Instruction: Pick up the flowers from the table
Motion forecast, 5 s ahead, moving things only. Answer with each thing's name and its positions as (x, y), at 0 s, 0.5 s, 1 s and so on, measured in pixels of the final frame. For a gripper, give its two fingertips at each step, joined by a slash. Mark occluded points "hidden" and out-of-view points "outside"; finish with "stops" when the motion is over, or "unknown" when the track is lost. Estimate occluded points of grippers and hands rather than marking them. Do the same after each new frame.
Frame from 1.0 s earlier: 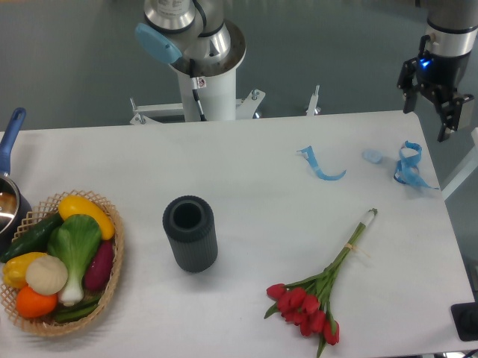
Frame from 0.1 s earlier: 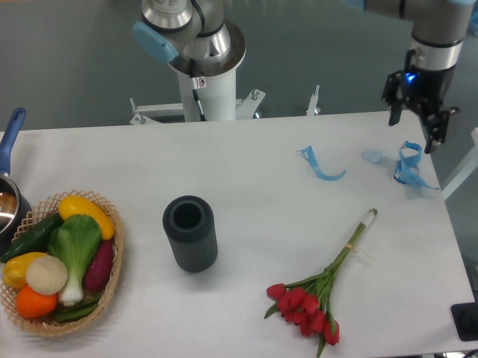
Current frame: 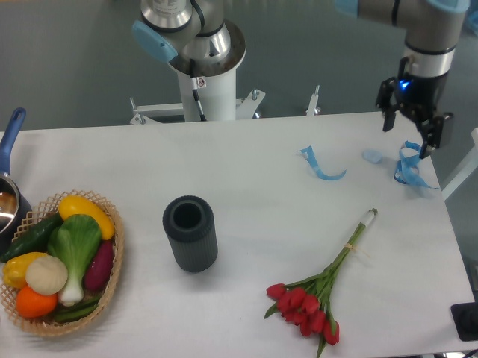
gripper: (422, 154)/(389, 130) (386, 192)/(352, 167) (378, 227)/(343, 203) (359, 258)/(325, 233) (354, 283)/(318, 259) (347, 284)/(313, 260) (341, 284)/(308, 260) (338, 283)/(309, 262) (333, 282)/(315, 269) (331, 280)/(325, 276) (337, 275)/(332, 272)

